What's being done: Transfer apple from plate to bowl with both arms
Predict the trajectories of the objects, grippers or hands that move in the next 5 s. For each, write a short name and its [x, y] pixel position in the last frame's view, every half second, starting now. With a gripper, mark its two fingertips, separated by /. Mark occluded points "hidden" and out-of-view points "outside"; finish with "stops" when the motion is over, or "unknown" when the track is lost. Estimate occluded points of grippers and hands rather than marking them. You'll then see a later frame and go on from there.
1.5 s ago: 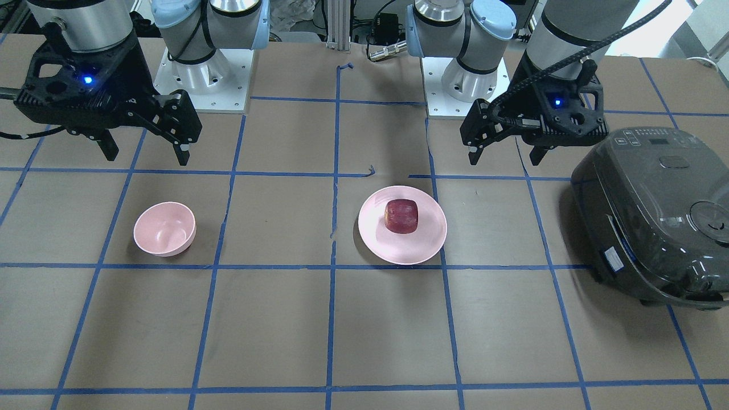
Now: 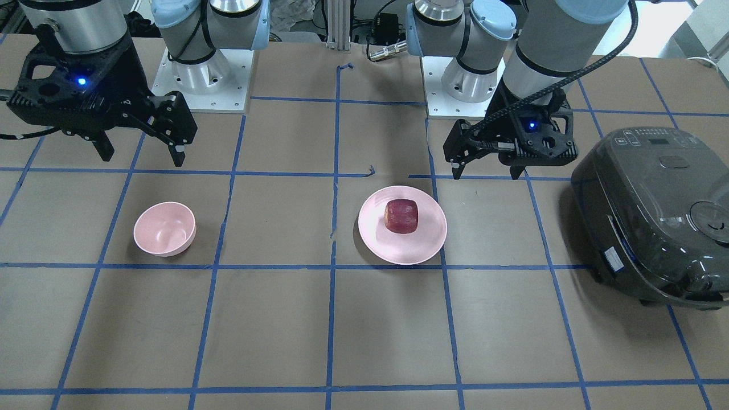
red apple: [401, 215] [401, 215] [401, 215] [401, 215] [401, 215] [401, 215] [401, 215] [402, 215] [404, 214] [405, 213] [371, 222]
small pink bowl: [164, 229] [164, 229] [164, 229] [165, 229] [166, 229] [183, 229] [216, 230] [244, 228] [262, 222] [278, 215] [278, 215]
robot's left gripper: [510, 173]/[457, 174] [488, 187]/[438, 189] [458, 203]/[412, 205] [442, 210]/[400, 210] [429, 210]/[389, 209] [424, 217]/[385, 216] [421, 214]/[383, 212] [421, 221]/[387, 219] [422, 219]/[393, 218] [420, 218]/[391, 218] [393, 221]/[362, 224]
robot's right gripper: [178, 161]/[113, 156] [164, 164]/[101, 160] [131, 176]/[75, 178] [150, 213]/[105, 213] [159, 228]/[128, 229] [144, 230]/[142, 230] [164, 231]/[162, 231] [234, 224]/[232, 224] [254, 214]/[251, 213] [247, 225]/[210, 224] [185, 228]/[129, 220]

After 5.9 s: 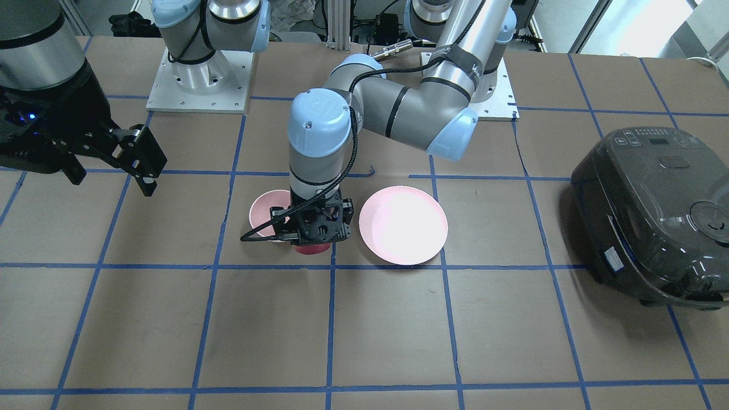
red apple: [312, 237] [299, 227] [287, 218] [281, 213] stops
robot's left gripper: [308, 235]/[275, 241] [294, 222]/[262, 229] [297, 212]/[267, 219] [298, 213]/[268, 220] [294, 210]/[265, 217] [314, 209]/[276, 218] [325, 212]/[283, 223] [366, 212]/[320, 218] [455, 202]/[403, 201] [507, 191]/[451, 189] [512, 166]/[453, 160]
robot's right gripper: [151, 185]/[86, 175] [163, 169]/[99, 161] [163, 165]/[100, 157] [171, 156]/[109, 149] [178, 146]/[118, 139] stops

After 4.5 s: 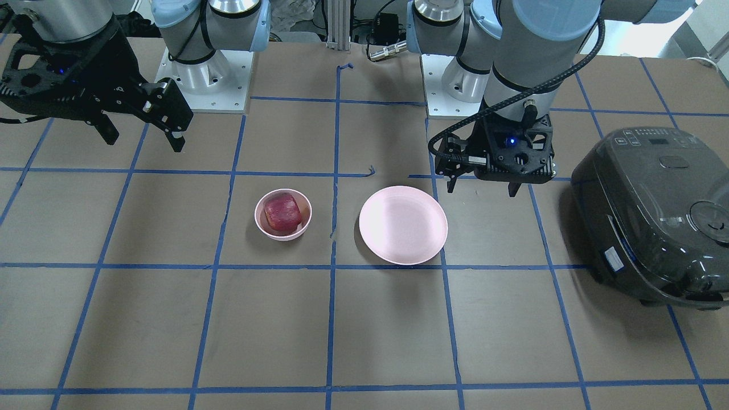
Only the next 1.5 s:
robot's left gripper: [508, 192]/[452, 189] [511, 167]/[453, 162] [514, 158]/[456, 151] [525, 156]/[467, 149]

